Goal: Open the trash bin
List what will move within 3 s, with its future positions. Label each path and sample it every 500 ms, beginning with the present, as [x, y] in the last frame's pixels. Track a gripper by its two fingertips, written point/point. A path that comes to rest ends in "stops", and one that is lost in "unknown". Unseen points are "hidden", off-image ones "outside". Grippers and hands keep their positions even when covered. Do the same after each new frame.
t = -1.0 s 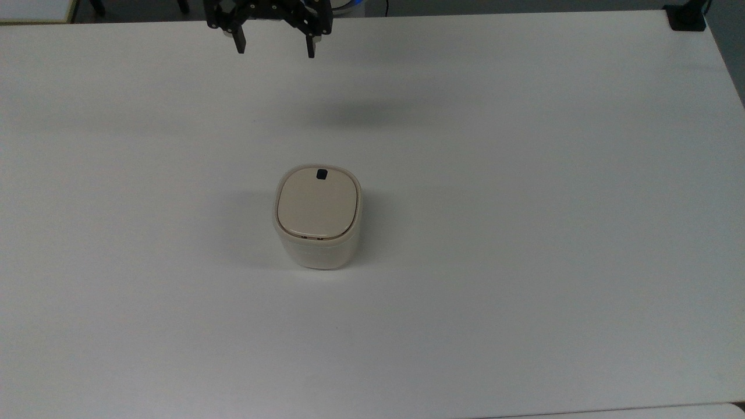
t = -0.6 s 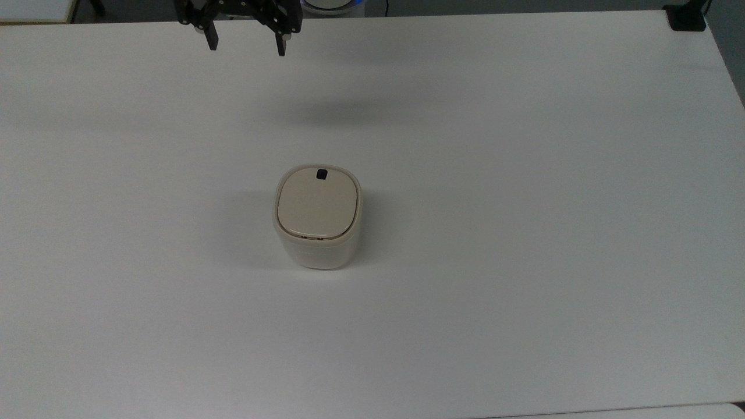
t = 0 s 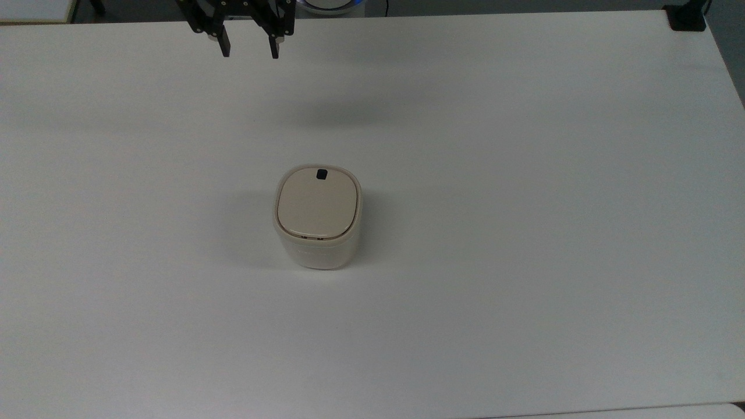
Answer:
robot gripper: [226, 55]/[276, 57] [272, 126]/[283, 126] [312, 181]/[317, 181] [322, 194]/[327, 194] [325, 193]/[330, 193] [321, 177]/[326, 177] [272, 110]/[298, 108]

